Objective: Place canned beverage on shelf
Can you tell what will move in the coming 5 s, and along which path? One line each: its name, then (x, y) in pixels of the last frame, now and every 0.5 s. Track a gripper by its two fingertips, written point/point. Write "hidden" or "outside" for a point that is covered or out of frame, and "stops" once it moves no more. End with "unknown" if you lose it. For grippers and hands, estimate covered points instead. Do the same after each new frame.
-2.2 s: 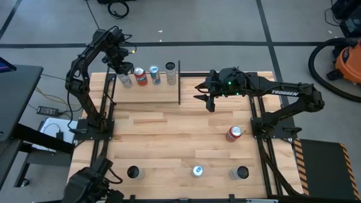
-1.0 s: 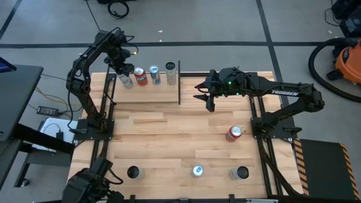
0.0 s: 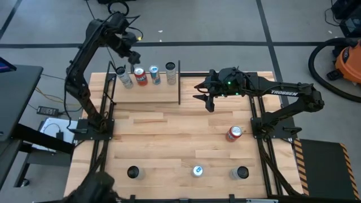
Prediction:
robot's left gripper: (133, 58)/(140, 63) (145, 64)/(149, 74) (155, 81)/(157, 92) (169, 92)/(169, 104) (172, 95)/(172, 107) (174, 95)/(173, 107) (175, 99)/(174, 112) stops
robot's right gripper: (193, 97)/(194, 88) (194, 98)/(195, 89) (194, 99)/(195, 91) (193, 102)/(194, 94) (188, 99)/(189, 92) (187, 90)/(186, 83) (188, 96)/(186, 88) (202, 106)/(197, 94) (216, 139)/(205, 127) (222, 148)/(219, 134) (236, 160)/(232, 146)

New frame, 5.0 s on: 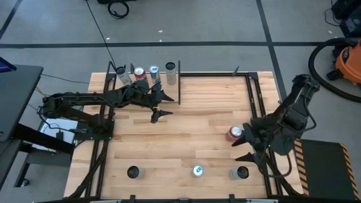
robot's right gripper: (236, 160)/(232, 146) (246, 162)/(245, 150) (253, 176)/(256, 166) (254, 180)/(259, 170) (248, 183)/(254, 172) (247, 183)/(254, 173) (243, 183)/(249, 171) (238, 181)/(244, 169) (233, 178)/(240, 166) (230, 174)/(237, 165) (220, 162)/(226, 153)

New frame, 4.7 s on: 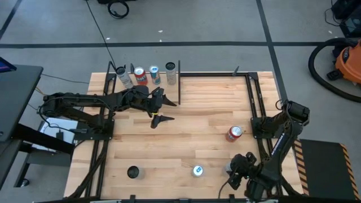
clear bottle with black cap: (234, 167) hidden hidden (192, 123) (192, 126) (191, 128) (191, 129) (191, 131) stops
robot's left gripper: (176, 106)/(175, 119) (176, 106)/(175, 119) (176, 100)/(175, 112) (173, 95)/(174, 106) (174, 100)/(174, 112) (174, 100)/(174, 112) (174, 100)/(174, 112) (174, 100)/(174, 112) (175, 113)/(172, 125) (181, 118)/(178, 131) (186, 115)/(185, 128)
robot's right gripper: (227, 171)/(233, 163) (213, 154)/(218, 145) (193, 135)/(196, 126) (190, 125)/(193, 116) (191, 129)/(193, 120) (189, 132)/(191, 122) (188, 133)/(190, 122) (189, 137)/(190, 124) (187, 131)/(189, 118) (194, 115)/(197, 99) (200, 110)/(204, 95)

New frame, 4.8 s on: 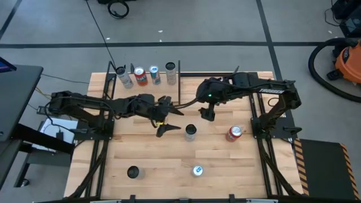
clear bottle with black cap: (191, 133) (191, 133) (191, 133) (191, 133) (191, 133) (190, 132) (181, 124) (161, 104) (149, 98) (140, 96) (130, 94)
robot's left gripper: (184, 116)/(181, 129) (192, 118)/(191, 131) (193, 122)/(192, 134) (193, 124)/(192, 136) (193, 124)/(192, 136) (193, 126)/(192, 136) (188, 122)/(187, 132) (162, 98)/(165, 107) (143, 91)/(148, 99) (130, 89)/(136, 96) (125, 84)/(132, 90)
robot's right gripper: (199, 111)/(203, 95) (203, 111)/(207, 95) (203, 111)/(207, 95) (204, 111)/(207, 95) (204, 111)/(207, 95) (205, 111)/(208, 95) (205, 111)/(208, 95) stops

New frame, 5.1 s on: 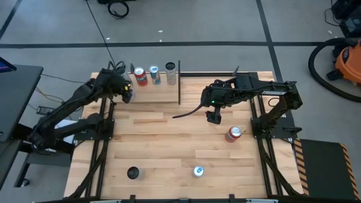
robot's left gripper: (125, 84)/(132, 90) (123, 83)/(129, 87) (121, 82)/(128, 86) (120, 82)/(127, 86) (120, 82)/(128, 86) (119, 81)/(128, 86) (117, 78)/(127, 82) (111, 81)/(122, 83) (116, 82)/(126, 84) stops

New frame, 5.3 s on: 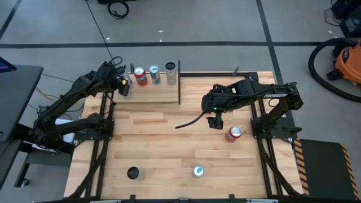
robot's left gripper: (116, 84)/(125, 86) (118, 84)/(125, 89) (114, 82)/(121, 87) (116, 83)/(122, 88) (118, 83)/(124, 88) (118, 85)/(124, 90) (118, 85)/(124, 90) (117, 85)/(123, 90) (117, 85)/(123, 90) (117, 83)/(125, 90) (113, 74)/(122, 81)

